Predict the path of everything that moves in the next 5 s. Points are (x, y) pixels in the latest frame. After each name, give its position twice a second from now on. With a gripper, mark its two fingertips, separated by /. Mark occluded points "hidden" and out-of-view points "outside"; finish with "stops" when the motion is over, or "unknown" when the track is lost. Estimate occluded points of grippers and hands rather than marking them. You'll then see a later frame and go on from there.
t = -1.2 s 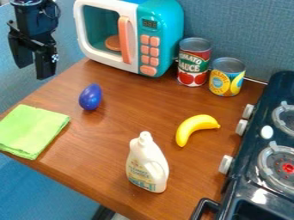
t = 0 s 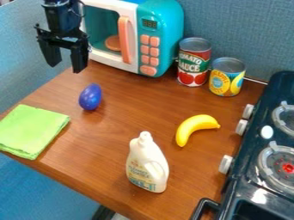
purple toy eggplant: (90, 97) (90, 97) (90, 97) (88, 96) (86, 95) (76, 78) (85, 60) (121, 79) (150, 111) (155, 114) (159, 115)
black robot gripper: (55, 65)/(79, 71) (62, 77)/(86, 83) (67, 85)/(91, 92) (69, 92)/(92, 98) (71, 98)/(93, 102) (61, 83)/(83, 88) (68, 65)/(89, 73) (104, 80)/(121, 91) (133, 111)/(146, 124) (134, 117)/(147, 130) (135, 117)/(148, 132)

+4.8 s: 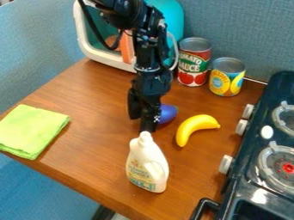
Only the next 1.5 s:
purple toy eggplant: (159, 114) (158, 116) (153, 116) (152, 115)
black robot gripper: (135, 118)/(147, 133) (135, 113)/(148, 129) (108, 100)/(124, 114) (44, 82)/(65, 94)

